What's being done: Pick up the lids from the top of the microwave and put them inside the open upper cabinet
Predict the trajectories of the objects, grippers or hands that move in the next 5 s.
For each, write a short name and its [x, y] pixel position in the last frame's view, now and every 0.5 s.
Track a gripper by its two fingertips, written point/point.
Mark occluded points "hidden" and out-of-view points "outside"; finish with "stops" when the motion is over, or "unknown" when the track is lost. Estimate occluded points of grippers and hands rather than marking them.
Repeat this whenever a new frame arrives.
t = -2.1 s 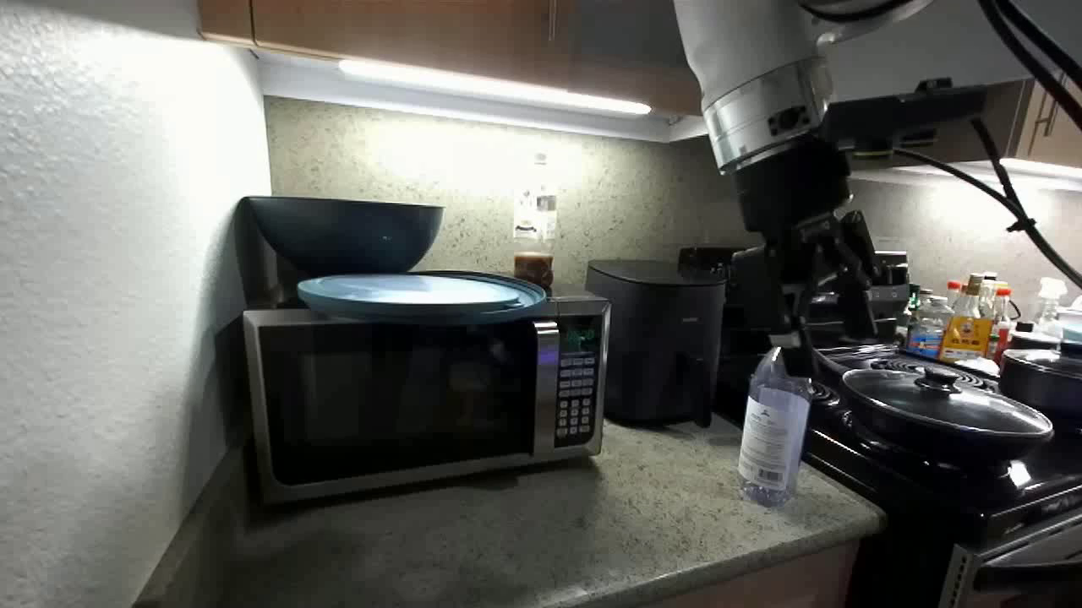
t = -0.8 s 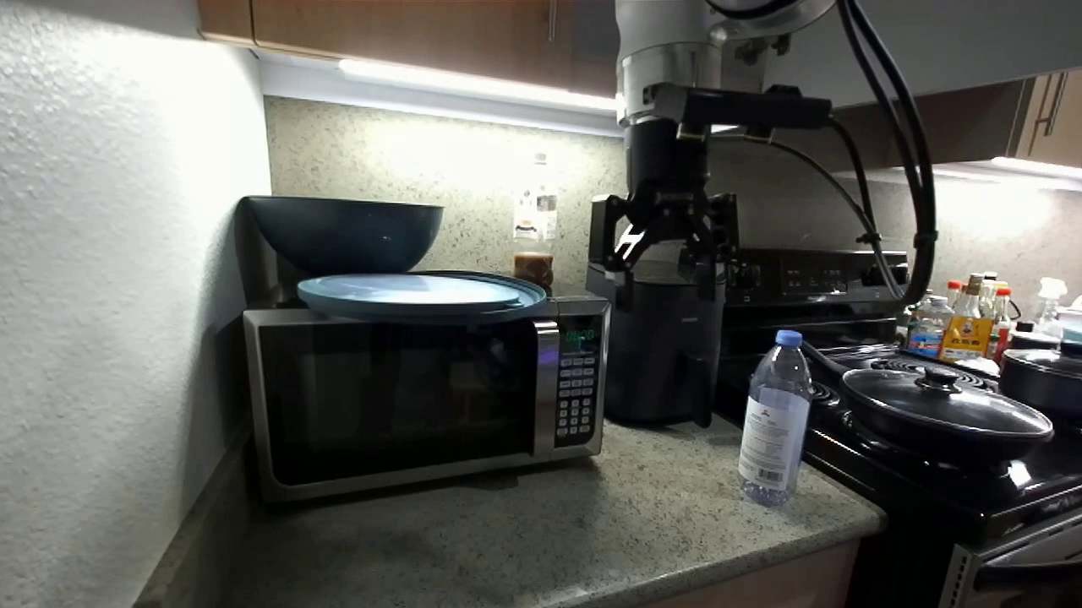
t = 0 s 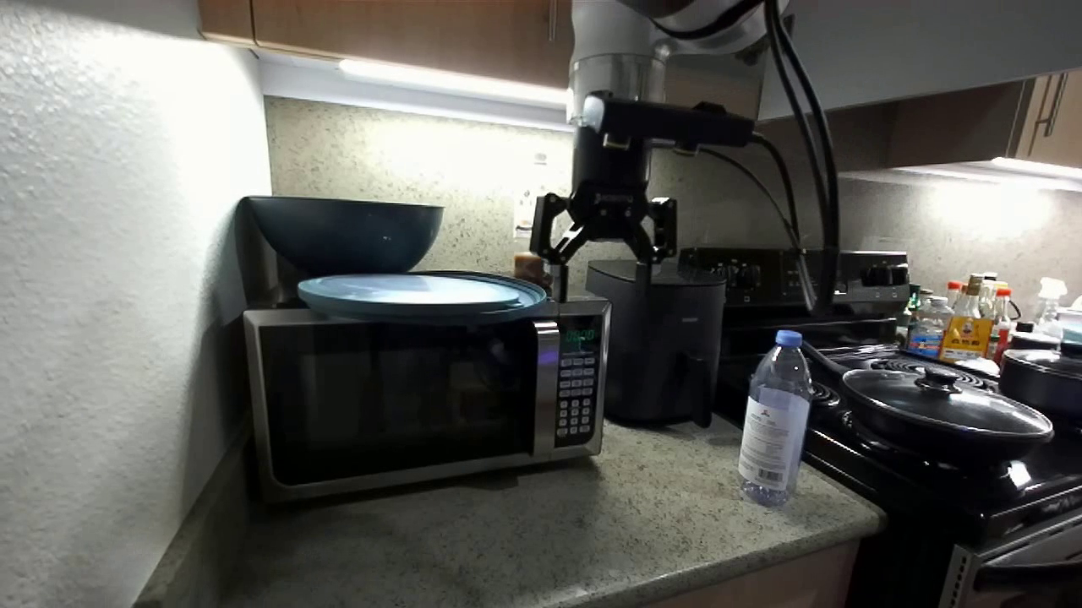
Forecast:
smaller blue lid: [409, 292] [409, 292] [409, 292] [409, 292] [409, 292] [406, 292] [395, 291] [385, 289] stops
larger blue lid: [424, 297] [424, 297] [424, 297] [424, 297] [424, 297] [421, 297] [412, 296] [403, 296] stops
gripper: [640, 299]/[565, 303] [596, 312]/[519, 310] [573, 307]/[495, 293] [555, 301]/[480, 280] [528, 297]/[456, 267] [483, 328]/[410, 292] [459, 329]/[397, 294] [423, 319]/[395, 300] [400, 290]/[397, 288] [405, 287]/[391, 275] [410, 303]/[367, 266]

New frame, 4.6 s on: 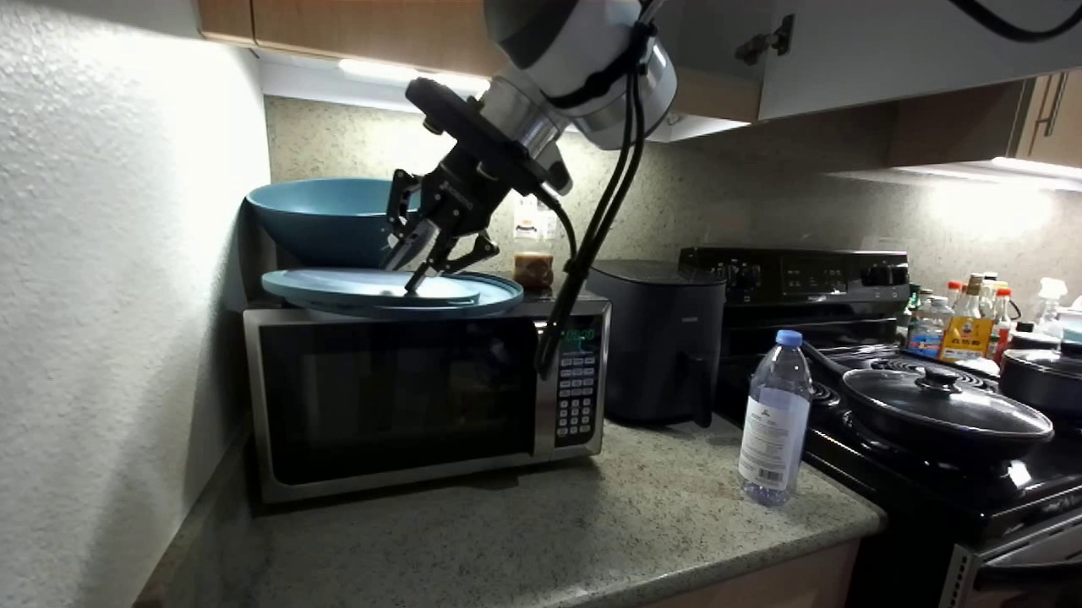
gripper: [408, 289]/[388, 272] [413, 307]/[365, 266] [444, 303]/[392, 255] [491, 284]/[440, 236] [515, 285]/[464, 238] [536, 355]/[494, 306] [540, 359]/[509, 304] [514, 302]/[483, 240] [490, 296]/[457, 232] [483, 312]/[450, 247] [478, 345]/[448, 280]

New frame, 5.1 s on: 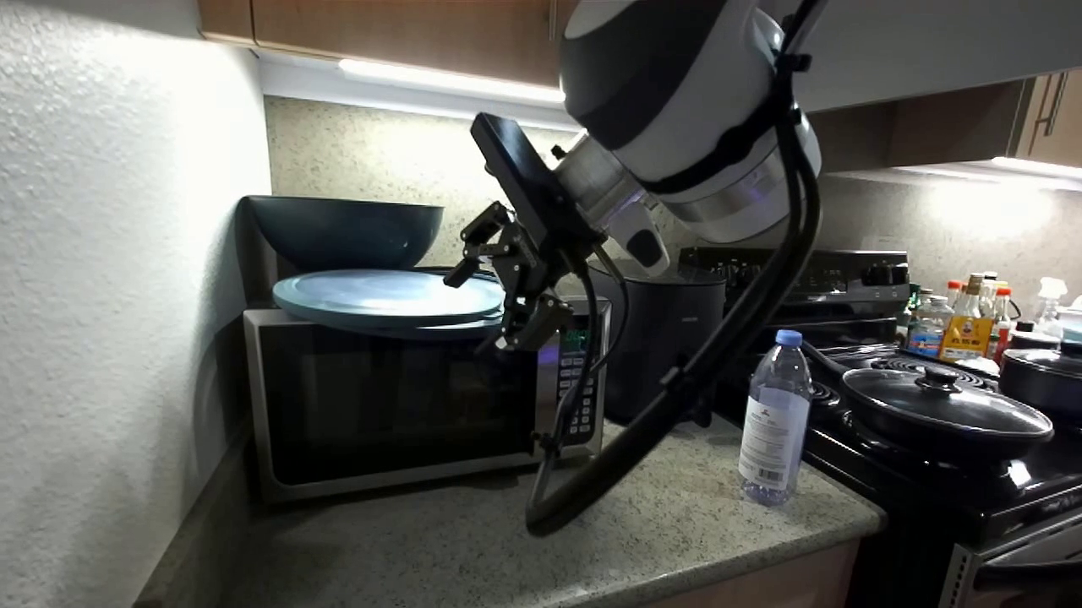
smaller blue lid: [392, 296] [388, 290] [381, 283] [379, 272] [379, 245] [378, 227] [376, 214] [404, 188] [451, 153] [499, 117] [558, 102]
larger blue lid: [409, 302] [407, 297] [400, 290] [395, 279] [390, 252] [388, 234] [387, 221] [415, 195] [462, 160] [509, 126] [568, 110]
gripper: [479, 355]/[451, 290] [481, 346]/[446, 283] [450, 324]/[422, 272] [437, 293]/[425, 269] [433, 235]/[429, 225] [430, 197]/[428, 191] [430, 200]/[428, 195] [431, 126]/[429, 123] [483, 78]/[482, 75] [543, 81]/[542, 78] [625, 81]/[624, 78]

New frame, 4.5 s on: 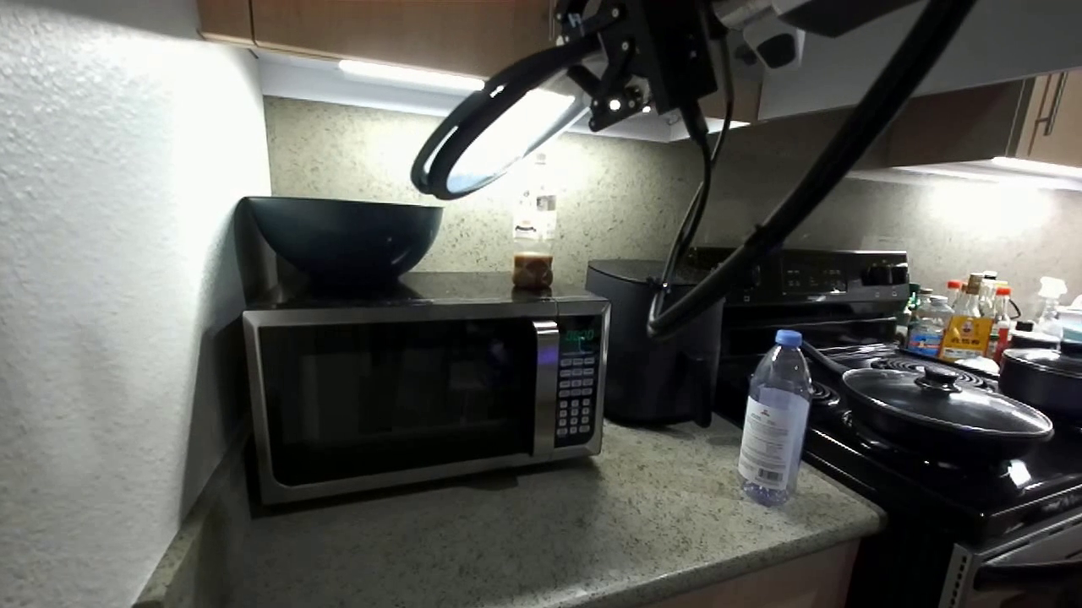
smaller blue lid: [502, 115] [562, 102] [622, 88] [688, 74] [781, 57] hidden hidden hidden hidden hidden hidden
larger blue lid: [512, 123] [572, 109] [632, 94] [698, 79] [790, 63] hidden hidden hidden hidden hidden hidden
gripper: [553, 78]/[552, 75] [624, 83]/[623, 80] [619, 85]/[619, 82] [760, 39]/[760, 36] [878, 16]/[878, 13] outside outside outside outside outside outside

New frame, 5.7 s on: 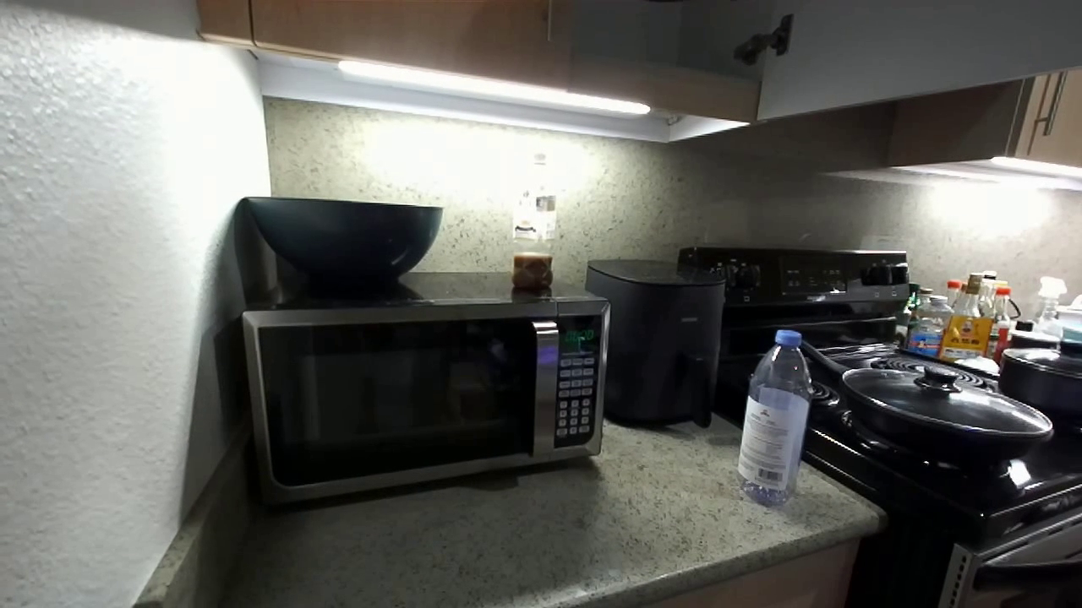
smaller blue lid: hidden hidden hidden [632, 9] [625, 16] [624, 44] [628, 41] [636, 39] [637, 49] stops
larger blue lid: hidden hidden hidden [640, 18] [634, 25] [633, 50] [638, 47] [647, 46] [649, 56] stops
gripper: outside outside [687, 3]/[688, 2] [683, 10]/[684, 9] [668, 23]/[669, 22] [657, 68]/[658, 48] [676, 59]/[678, 14] [711, 22]/outside [724, 15]/outside outside outside

